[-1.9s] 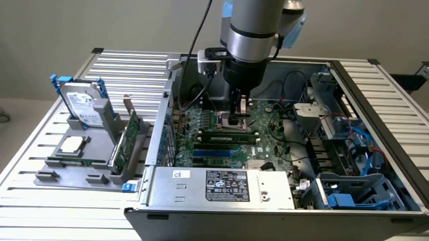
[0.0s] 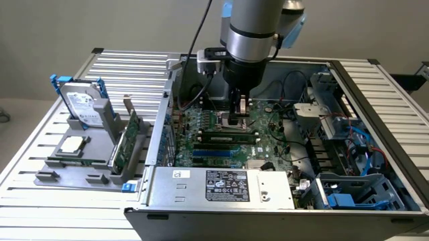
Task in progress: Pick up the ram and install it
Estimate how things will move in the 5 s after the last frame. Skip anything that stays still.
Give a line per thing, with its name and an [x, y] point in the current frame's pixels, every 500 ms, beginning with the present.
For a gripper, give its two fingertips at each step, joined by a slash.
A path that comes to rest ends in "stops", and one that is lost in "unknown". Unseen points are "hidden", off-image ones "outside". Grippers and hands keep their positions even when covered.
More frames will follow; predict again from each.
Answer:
gripper: [232, 122]/[232, 122] [229, 123]/[229, 123] [226, 125]/[226, 125] [225, 128]/[225, 128] [224, 130]/[224, 130] [224, 132]/[224, 132] stops

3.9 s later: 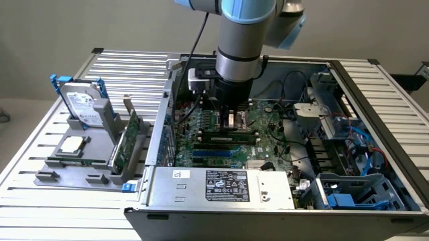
gripper: [223, 133]/[223, 133] [222, 134]/[222, 134] [222, 134]/[222, 134] [224, 132]/[224, 133] [225, 131]/[225, 131] [226, 128]/[226, 129] [228, 127]/[228, 127] stops

